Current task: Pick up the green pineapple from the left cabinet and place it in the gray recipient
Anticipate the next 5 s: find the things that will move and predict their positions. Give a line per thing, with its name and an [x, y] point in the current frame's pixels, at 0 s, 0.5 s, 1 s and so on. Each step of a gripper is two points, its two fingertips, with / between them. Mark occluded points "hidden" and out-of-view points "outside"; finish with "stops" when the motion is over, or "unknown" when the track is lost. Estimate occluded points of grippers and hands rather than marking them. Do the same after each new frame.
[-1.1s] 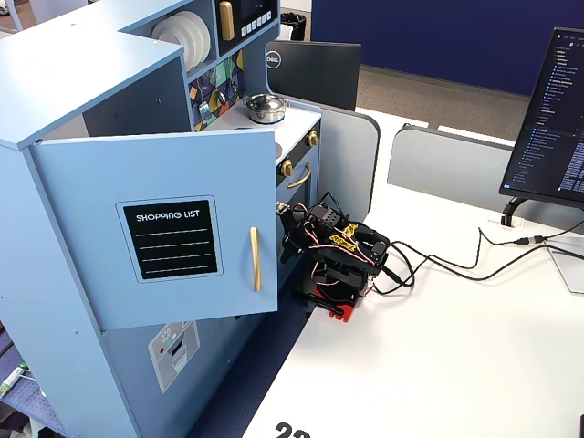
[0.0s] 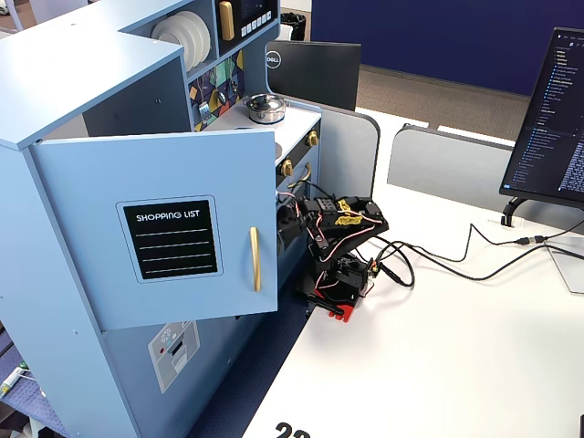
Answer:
black robot gripper: [263, 264]/[261, 259] [236, 255]/[235, 246] [213, 246]/[216, 231] [199, 238]/[204, 223] [189, 234]/[194, 219] [183, 229]/[187, 219] [189, 224]/[193, 215] [220, 203]/[223, 194] [228, 175]/[232, 166] [212, 148]/[218, 140] [215, 148]/[221, 139]

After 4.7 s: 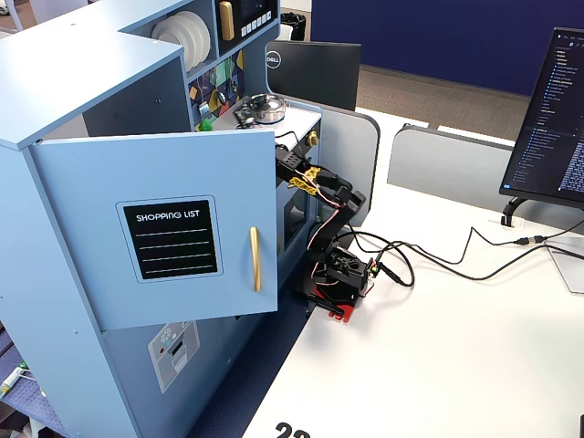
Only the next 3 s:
black robot gripper: [205, 137]/[212, 130] [222, 156]/[227, 145] [241, 184]/[245, 171] [270, 241]/[266, 230] [273, 260]/[271, 254] [280, 266]/[278, 263] [284, 265]/[282, 262]

